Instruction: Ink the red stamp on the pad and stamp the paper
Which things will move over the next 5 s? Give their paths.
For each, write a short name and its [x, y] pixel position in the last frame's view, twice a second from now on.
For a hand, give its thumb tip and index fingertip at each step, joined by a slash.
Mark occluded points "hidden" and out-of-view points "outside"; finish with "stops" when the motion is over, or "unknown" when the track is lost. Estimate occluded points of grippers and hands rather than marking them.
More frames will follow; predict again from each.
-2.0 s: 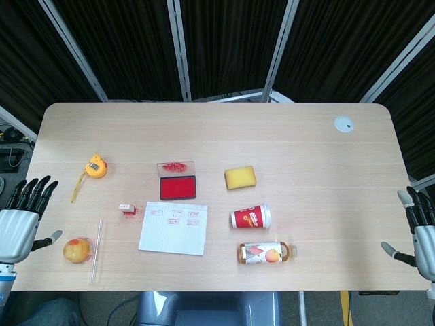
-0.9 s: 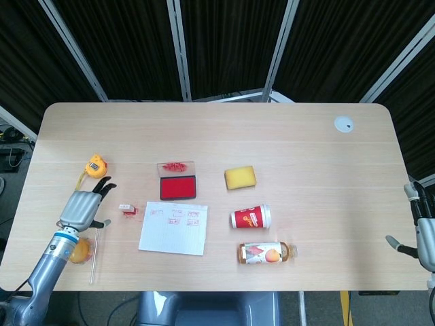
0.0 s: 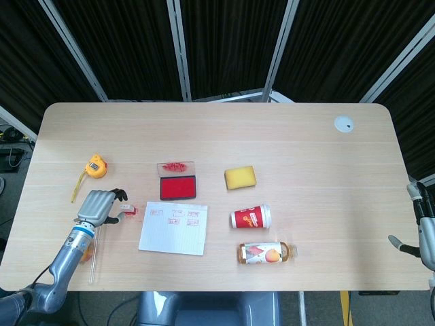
small white and red stamp: [127, 209] [127, 209] [127, 209] [125, 208] [146, 192] [165, 185] [172, 185] stops
left robot hand: [123, 214]/[126, 200] [126, 213]/[129, 202] [128, 211]/[129, 204] [127, 210]/[128, 203] [148, 195]/[150, 187] [166, 188]/[168, 180] [175, 188]/[176, 181] stops
right robot hand: [389, 236]/[409, 185] [391, 236]/[410, 185] [391, 236]/[410, 184] [390, 236]/[409, 184] [393, 234]/[414, 184] [401, 232]/[426, 183] [405, 232]/[434, 182] stops

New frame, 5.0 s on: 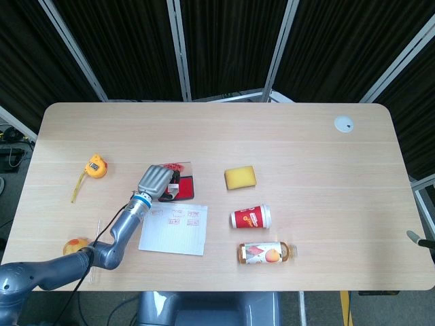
small white and red stamp: [173, 188] [169, 202] [153, 214] [154, 218] [156, 218] [156, 219] [155, 219] [154, 219] [154, 219] [150, 213] [134, 206]
left robot hand: [176, 191]/[177, 183] [171, 204]/[173, 196] [155, 216]/[155, 208] [156, 221]/[157, 213] [158, 222]/[159, 214] [158, 222]/[159, 214] [157, 222]/[158, 215] [156, 222]/[158, 215] [156, 222]/[157, 215] [152, 216]/[153, 209] [137, 209]/[137, 201]

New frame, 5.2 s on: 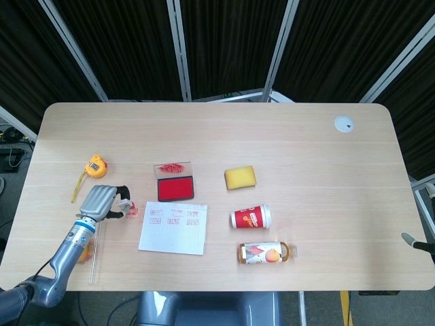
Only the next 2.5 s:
small white and red stamp: [125, 204] [125, 208] [128, 210] stops
left robot hand: [128, 206]/[128, 199] [128, 211]/[128, 203] [129, 212]/[131, 204] [120, 214]/[122, 197] [105, 218]/[106, 184] [90, 221]/[89, 171]

